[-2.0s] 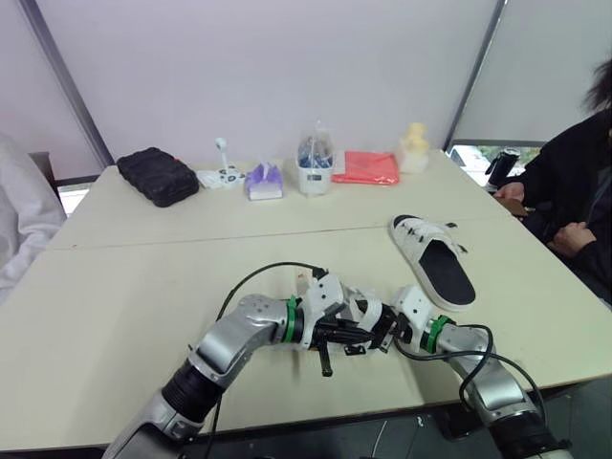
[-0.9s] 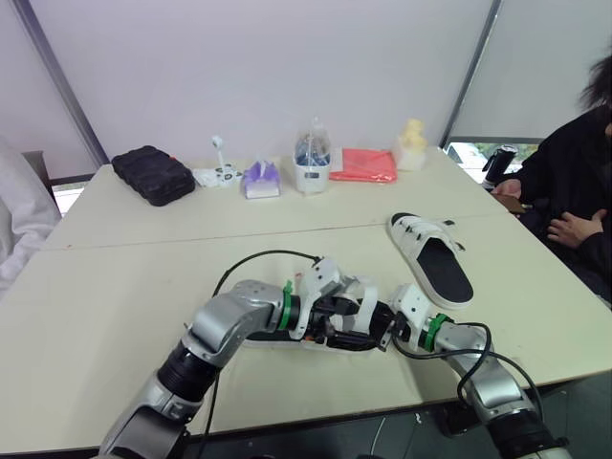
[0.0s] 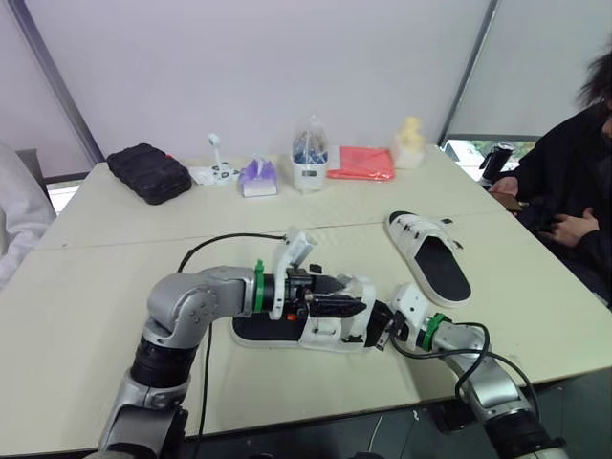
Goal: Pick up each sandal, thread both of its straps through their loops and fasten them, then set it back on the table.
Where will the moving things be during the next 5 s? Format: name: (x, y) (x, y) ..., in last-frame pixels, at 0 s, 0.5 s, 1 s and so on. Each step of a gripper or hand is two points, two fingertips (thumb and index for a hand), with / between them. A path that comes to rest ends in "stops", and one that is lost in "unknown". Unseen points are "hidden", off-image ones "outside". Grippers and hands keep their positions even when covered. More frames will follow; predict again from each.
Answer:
left gripper: (367, 306)/(346, 285) (384, 342)/(377, 329) (371, 317)/(369, 312) (366, 308)/(364, 305) (365, 324)/(363, 320) (367, 320)/(365, 317) (367, 331)/(365, 327) (369, 344)/(367, 340) (369, 352)/(367, 348) (368, 353)/(367, 349) (368, 357)/(367, 353)
hand on the left: (499, 191)/(489, 191) (495, 188)/(485, 189) (495, 188)/(484, 189) (496, 189)/(485, 189) (497, 189)/(487, 189) (498, 190)/(487, 190) (500, 191)/(488, 191) (502, 194)/(490, 192) (505, 196)/(491, 194) (508, 200)/(494, 197) (512, 210)/(498, 205)
hand on the right: (588, 209)/(556, 216) (574, 211)/(549, 225) (553, 214)/(539, 218) (537, 223)/(529, 227) (537, 225)/(529, 229) (539, 224)/(530, 229) (540, 224)/(532, 229) (540, 225)/(534, 232) (542, 225)/(535, 233) (545, 231)/(538, 238) (549, 240)/(545, 247)

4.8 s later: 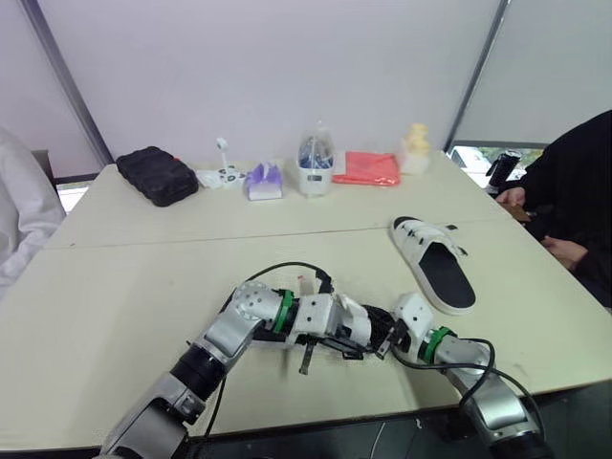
white sandal with black insole: (317, 323) (315, 323) (311, 323) (302, 323) stops
left gripper: (370, 352)/(368, 348) (365, 365)/(364, 360) (364, 349)/(363, 345) (340, 356)/(340, 351) (344, 352)/(344, 348) (347, 349)/(346, 345) (345, 347)/(344, 343) (344, 346)/(343, 342) (344, 346)/(343, 342) (343, 336)/(342, 332) (343, 323)/(342, 319)
right gripper: (366, 312)/(366, 320) (363, 314)/(363, 322) (362, 314)/(362, 322) (348, 316)/(349, 324) stops
hand on the left: (511, 204)/(496, 201) (514, 219)/(501, 210) (518, 225)/(505, 214) (500, 213)/(488, 205) (497, 207)/(483, 201) (494, 202)/(480, 199) (494, 202)/(480, 199) (495, 202)/(480, 199) (495, 203)/(481, 200) (494, 202)/(480, 199) (494, 199)/(480, 195)
hand on the right: (547, 237)/(542, 243) (553, 245)/(549, 252) (555, 248)/(552, 255) (537, 237)/(534, 245) (533, 233)/(529, 241) (530, 230)/(525, 237) (530, 230)/(525, 237) (530, 231)/(525, 238) (530, 232)/(525, 238) (530, 231)/(525, 237) (530, 227)/(525, 233)

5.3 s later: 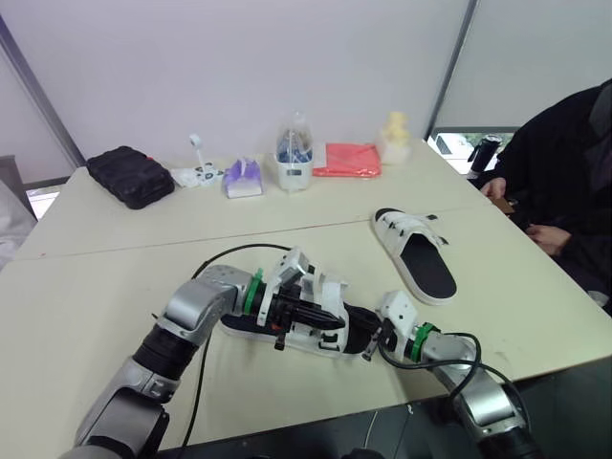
left gripper: (345, 325)/(344, 321) (342, 329)/(341, 325) (338, 333)/(337, 329) (330, 342)/(330, 338) (319, 355)/(322, 349) (311, 360)/(314, 350) (306, 362)/(307, 345) (301, 361)/(300, 340) (308, 359)/(305, 338) (309, 374)/(308, 357) (296, 406)/(297, 400)
hand on the left: (495, 197)/(481, 193) (496, 197)/(481, 193) (496, 196)/(482, 192) (495, 196)/(481, 193) (492, 196)/(478, 193) (494, 200)/(479, 196) (498, 206)/(483, 200) (505, 211)/(488, 205) (509, 208)/(489, 205) (505, 203)/(485, 202) (502, 203)/(484, 202)

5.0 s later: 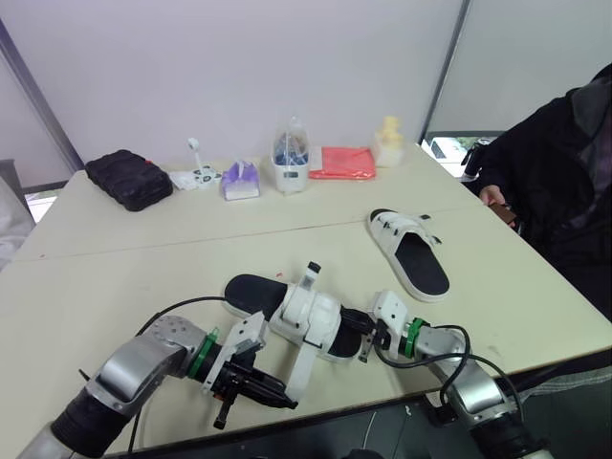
left gripper: (296, 406)/(297, 400) (321, 365)/(321, 360) (344, 307)/(343, 299) (339, 277)/(333, 254) (345, 300)/(343, 283) (353, 294)/(353, 289) (352, 286)/(352, 282) (344, 282)/(344, 278) (339, 297)/(336, 266) (312, 293)/(309, 275) (295, 291)/(292, 284)
right gripper: (340, 311)/(339, 320) (341, 309)/(340, 319) (341, 308)/(340, 317) (341, 308)/(340, 317) (341, 308)/(340, 317) (340, 308)/(339, 317) (340, 308)/(339, 317) (339, 307)/(338, 317) (338, 307)/(337, 317) (364, 297)/(364, 304) (392, 291)/(394, 295)
hand on the left: (502, 203)/(484, 202) (503, 203)/(484, 202) (501, 202)/(483, 202) (500, 201)/(482, 201) (500, 201)/(482, 201) (500, 201)/(481, 201) (500, 201)/(481, 201) (500, 202)/(482, 202) (498, 205)/(480, 204) (513, 201)/(495, 200) (525, 198)/(507, 197)

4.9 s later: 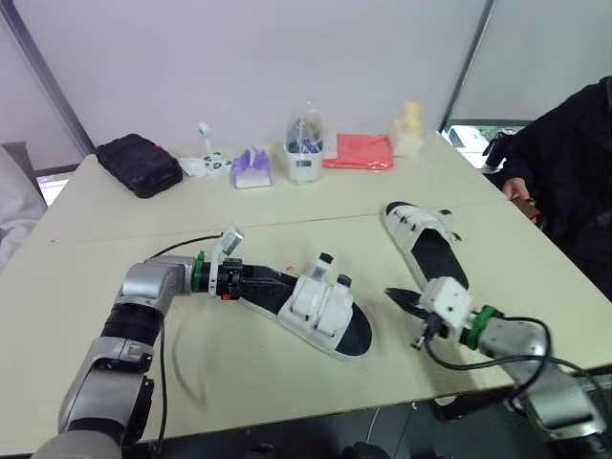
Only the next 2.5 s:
white sandal with black insole: (305, 310) (305, 309) (303, 302) (290, 279) (276, 256) (268, 243)
left gripper: (290, 289)/(288, 283) (313, 299)/(308, 288) (328, 296)/(315, 280) (316, 269)/(305, 258) (304, 243)/(296, 235) (296, 227)/(291, 222)
right gripper: (384, 290)/(386, 294) (413, 296)/(415, 300) (406, 299)/(407, 303) (393, 296)/(394, 300) (381, 294)/(381, 298) (373, 293)/(374, 296)
hand on the left: (525, 198)/(507, 197) (524, 198)/(506, 197) (521, 196)/(503, 195) (516, 192)/(497, 192) (510, 187)/(491, 188) (507, 185)/(488, 186)

